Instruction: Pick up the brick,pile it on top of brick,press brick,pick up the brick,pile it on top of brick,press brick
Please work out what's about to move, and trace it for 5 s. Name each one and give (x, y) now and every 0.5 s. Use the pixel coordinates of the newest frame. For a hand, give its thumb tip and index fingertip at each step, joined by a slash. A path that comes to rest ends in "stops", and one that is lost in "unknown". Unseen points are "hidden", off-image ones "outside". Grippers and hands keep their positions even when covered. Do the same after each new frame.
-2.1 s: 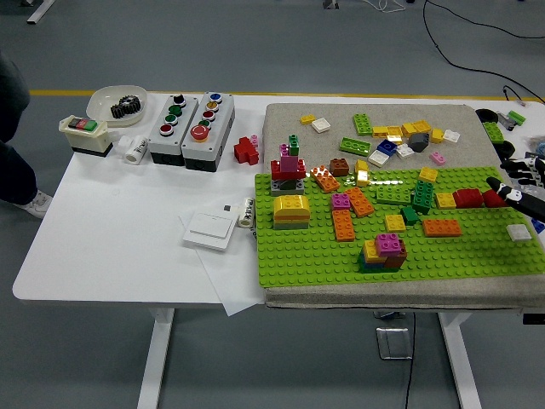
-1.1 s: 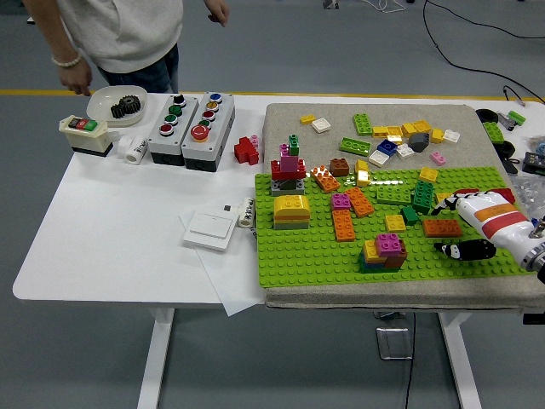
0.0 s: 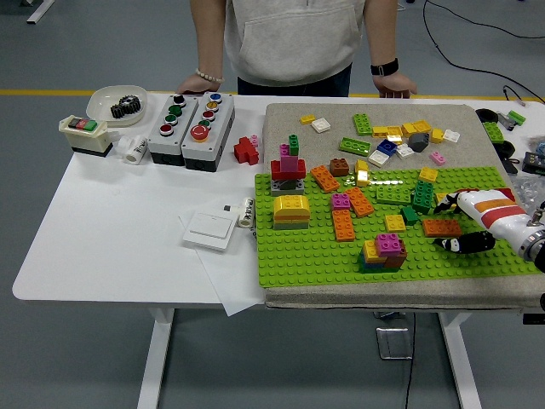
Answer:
white robot hand: (434, 241)/(434, 211) (437, 240)/(439, 216) (436, 240)/(441, 218) (437, 239)/(442, 218) (438, 238)/(443, 218) (438, 236)/(445, 218) (438, 233)/(446, 218) (437, 231)/(446, 220) (437, 232)/(445, 220) (438, 228)/(445, 216) (439, 226)/(445, 212)

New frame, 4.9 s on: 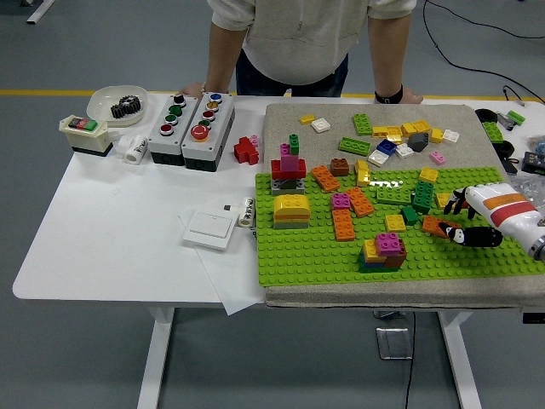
long orange brick: (441, 228) (441, 227) (441, 227) (441, 227) (440, 227) (439, 226) (439, 226) (439, 225) (439, 225) (438, 218) (425, 214)
white robot hand: (439, 224)/(445, 212) (439, 234)/(444, 212) (437, 237)/(442, 212) (435, 235)/(441, 213) (432, 236)/(440, 215) (431, 234)/(439, 217) (431, 232)/(440, 217) (432, 229)/(440, 218) (432, 229)/(440, 218) (431, 222)/(439, 211) (419, 220)/(426, 206)

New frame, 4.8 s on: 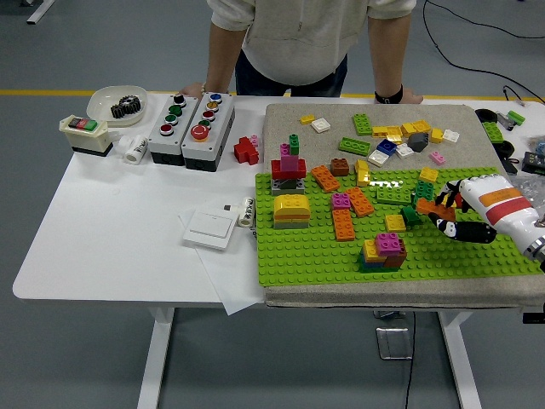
long orange brick: (436, 210) (408, 220) (393, 228) (387, 232) (388, 234) (390, 238) stops
white robot hand: (429, 215)/(437, 203) (404, 227)/(408, 211) (390, 235)/(393, 220) (383, 240)/(386, 224) (384, 242)/(387, 226) (386, 245)/(388, 229) stops

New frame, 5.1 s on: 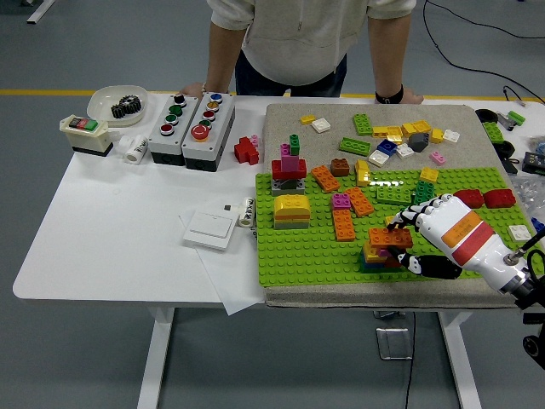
white robot hand: (388, 247)/(389, 229) (388, 249)/(387, 228) (390, 251)/(382, 222) (392, 250)/(384, 219) (394, 254)/(384, 211) (394, 248)/(390, 188) (386, 244)/(385, 201) (375, 257)/(373, 229) (372, 260)/(370, 237) (376, 259)/(374, 238) (377, 262)/(375, 240)

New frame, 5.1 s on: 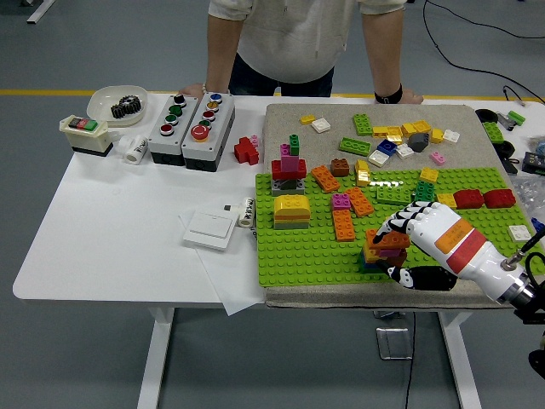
white robot hand: (377, 262)/(375, 241) (379, 265)/(376, 243) (380, 266)/(376, 245) (381, 268)/(377, 246) (382, 267)/(379, 246) (385, 267)/(382, 247) (383, 266)/(380, 246) (375, 267)/(373, 247) (379, 267)/(377, 248) (382, 267)/(381, 248) (385, 268)/(383, 249)

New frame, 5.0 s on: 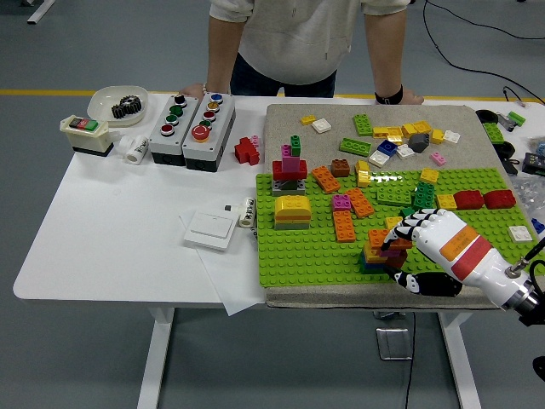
brown square brick: (339, 167) (339, 167) (339, 167) (339, 167) (339, 167) (339, 167) (339, 167) (339, 168) (439, 208) (445, 224) (445, 224)
white robot hand: (385, 268)/(383, 249) (386, 268)/(384, 250) (385, 269)/(382, 251) (384, 271)/(382, 253) (383, 272)/(381, 254) (382, 273)/(380, 254) (382, 268)/(379, 247) (384, 256)/(381, 228) (433, 210)/(437, 177) (469, 199)/(478, 170) (472, 222)/(478, 193)
human hand on the right: (422, 97)/(413, 102) (422, 97)/(413, 102) (422, 97)/(413, 102) (422, 98)/(413, 103) (425, 94)/(423, 102) (425, 121)/(439, 136) (392, 165)/(411, 185) (333, 156)/(339, 172) (433, 200)/(448, 212) (427, 190)/(438, 210) (337, 191)/(342, 205)

